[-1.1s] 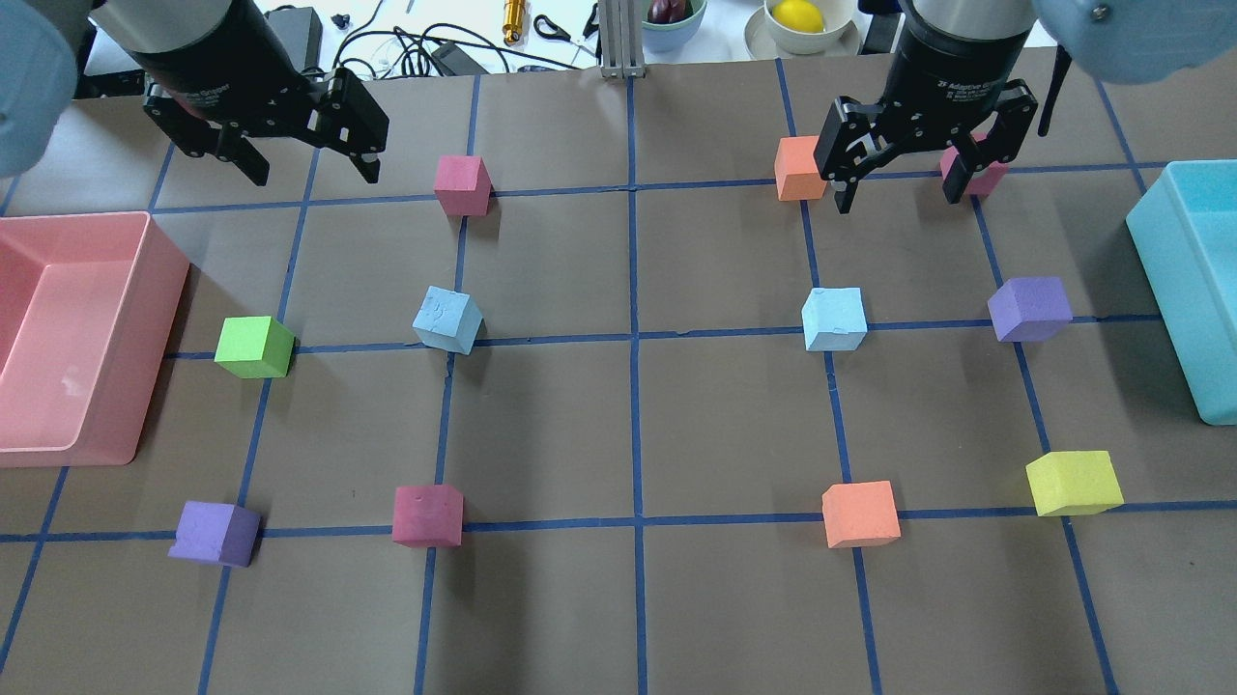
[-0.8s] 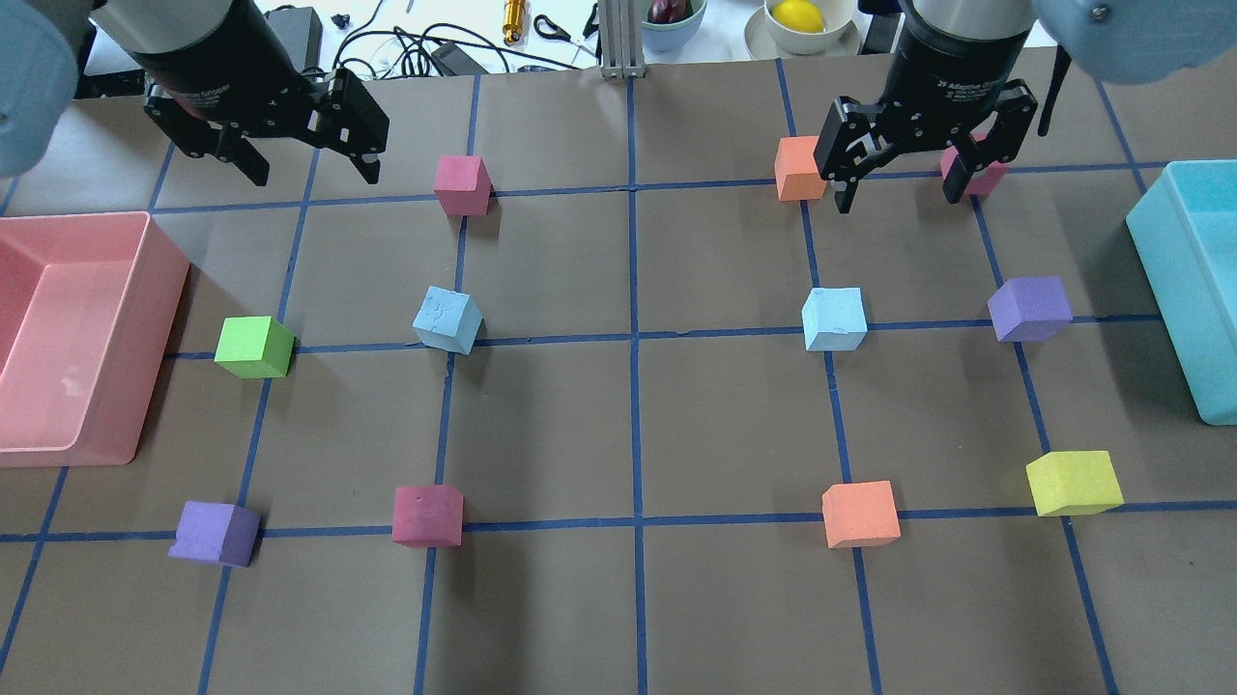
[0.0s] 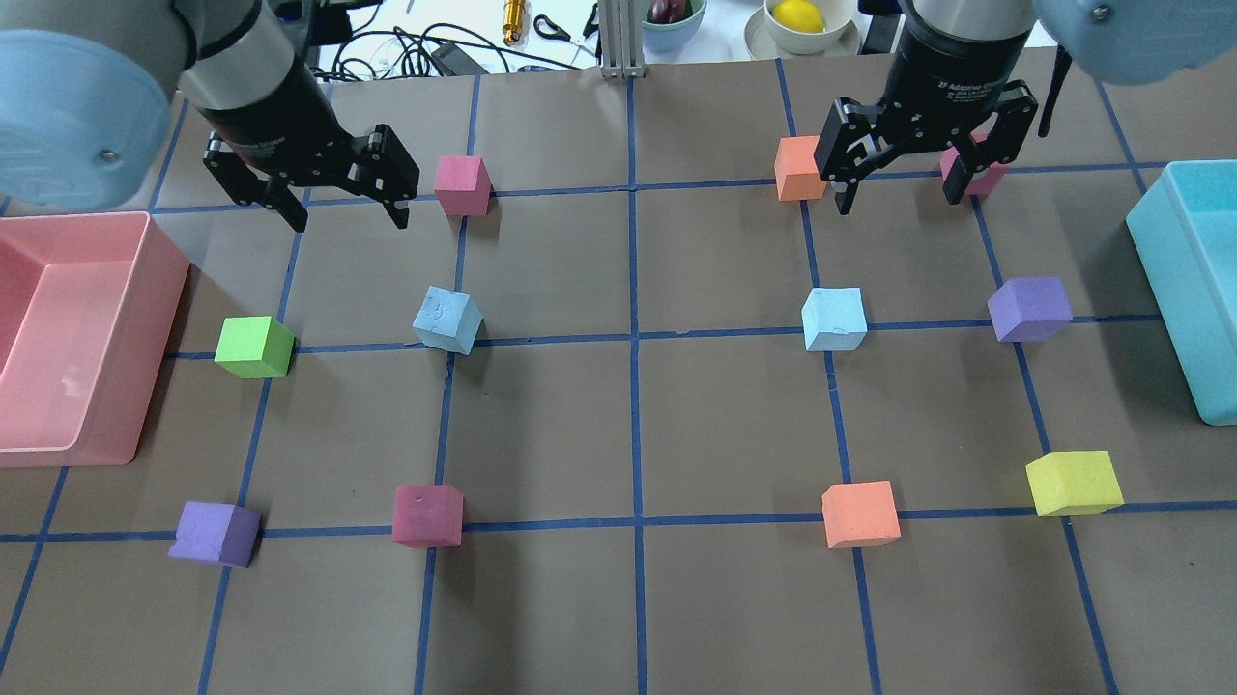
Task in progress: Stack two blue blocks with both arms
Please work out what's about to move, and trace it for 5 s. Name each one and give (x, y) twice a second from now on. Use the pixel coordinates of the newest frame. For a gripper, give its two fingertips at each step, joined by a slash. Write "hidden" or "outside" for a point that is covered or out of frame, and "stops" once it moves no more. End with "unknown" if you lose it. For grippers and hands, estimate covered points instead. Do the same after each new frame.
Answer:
light blue block: (446, 320) (446, 320) (446, 320) (446, 320) (446, 320) (445, 310) (437, 290) (440, 277) (496, 297) (587, 365) (615, 399)
light blue block: (833, 319) (833, 319) (833, 319) (833, 319) (775, 312) (684, 360) (639, 411) (632, 425) stops
robot's left gripper: (310, 225)/(402, 221) (366, 256)/(443, 258) (397, 287)/(465, 290) (413, 316)/(477, 320) (420, 328)/(480, 335) (430, 325)/(471, 329) (423, 296)/(459, 299) (415, 280)/(453, 283) (480, 299)/(521, 298) (573, 379)/(616, 374) (598, 411)/(641, 404)
robot's right gripper: (845, 206)/(944, 197) (829, 221)/(919, 213) (800, 287)/(871, 280) (797, 322)/(857, 316) (756, 304)/(797, 301) (646, 349)/(688, 348) (614, 425)/(656, 421) (598, 380)/(671, 375) (668, 231)/(762, 236) (820, 218)/(922, 216) (819, 199)/(923, 196)

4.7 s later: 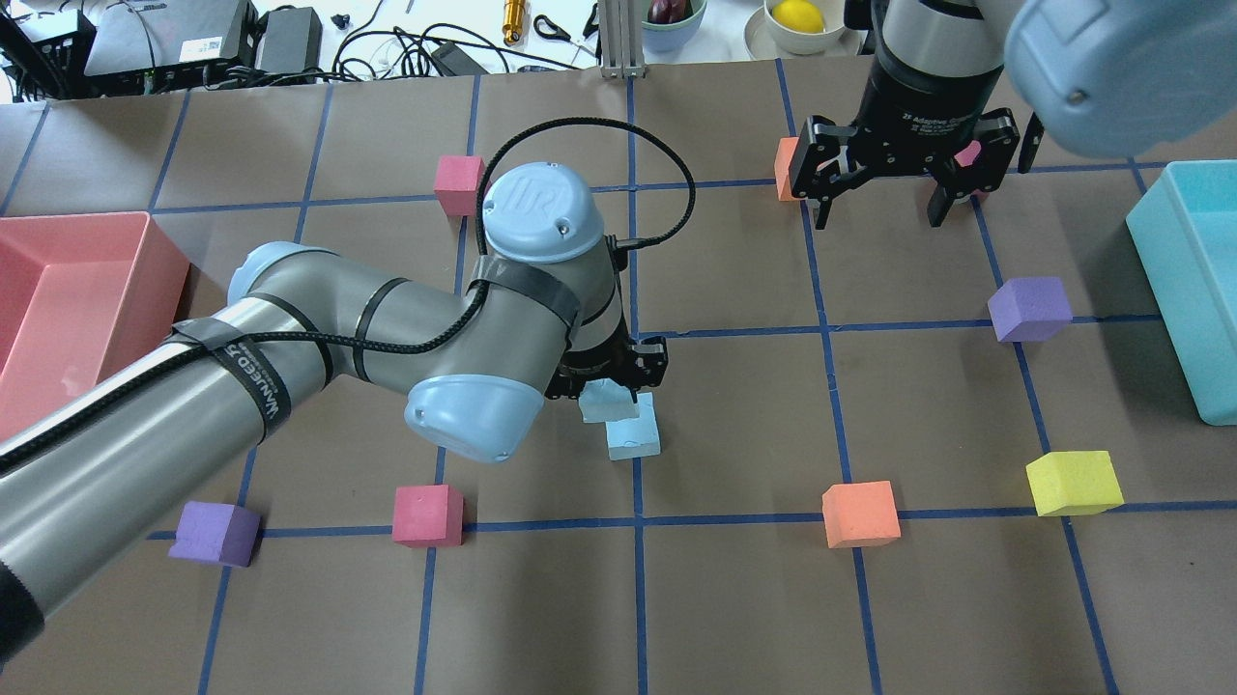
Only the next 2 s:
robot's left gripper: (587, 400)/(630, 394) (600, 415)/(642, 408) (590, 416)/(655, 405) (568, 354)/(646, 340) (421, 267)/(507, 257)
robot's right gripper: (824, 219)/(926, 217) (810, 193)/(913, 190) stops

